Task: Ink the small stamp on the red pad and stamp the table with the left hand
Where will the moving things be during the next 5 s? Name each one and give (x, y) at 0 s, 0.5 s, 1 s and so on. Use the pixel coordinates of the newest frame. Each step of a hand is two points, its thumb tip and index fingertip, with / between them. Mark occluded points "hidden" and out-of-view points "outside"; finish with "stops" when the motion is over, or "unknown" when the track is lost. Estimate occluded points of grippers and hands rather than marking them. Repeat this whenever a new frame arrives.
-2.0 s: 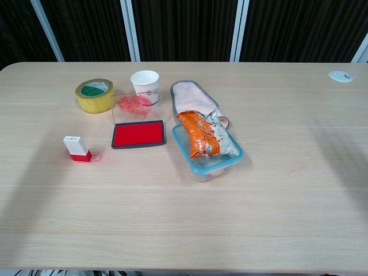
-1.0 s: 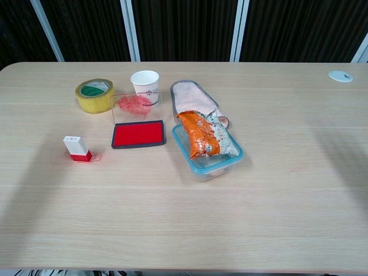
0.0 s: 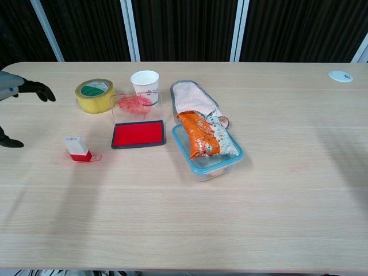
small white and red stamp: (78, 149) (78, 149) (78, 149) (78, 149) (78, 150) (78, 150) (79, 142) (91, 132) (117, 125) (121, 122) (123, 126)
left robot hand: (23, 145)/(54, 100) (54, 148)/(74, 122) (63, 152)/(79, 133) (72, 154)/(84, 138) (73, 155)/(81, 142) (75, 151)/(79, 143) (79, 144)/(81, 135) (91, 133)/(91, 124) (118, 126)/(120, 117) (121, 122)/(124, 114) (124, 126)/(126, 117)

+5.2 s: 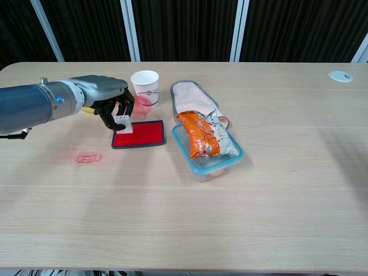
small white and red stamp: (124, 127) (122, 129) (123, 129) (123, 125) (121, 126) (119, 129) (119, 125) (108, 119) (88, 126) (81, 140) (83, 149)
left robot hand: (125, 127)/(127, 118) (124, 129)/(125, 121) (125, 130)/(126, 121) (124, 125)/(126, 117) (123, 125)/(124, 117) (121, 129)/(122, 120) (120, 126)/(122, 116) (109, 119)/(110, 110) (88, 126)/(90, 116) (81, 140)/(84, 131) (83, 149)/(86, 139)

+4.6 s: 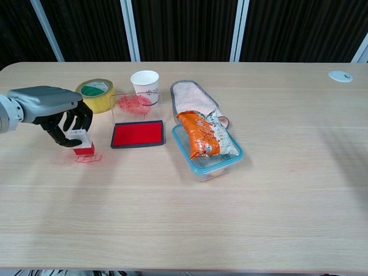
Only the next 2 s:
small white and red stamp: (81, 142) (83, 151) (82, 149) stops
left robot hand: (81, 142)/(84, 132) (83, 151)/(86, 141) (81, 148)/(86, 140) (75, 154)/(91, 132) (59, 140)/(82, 105)

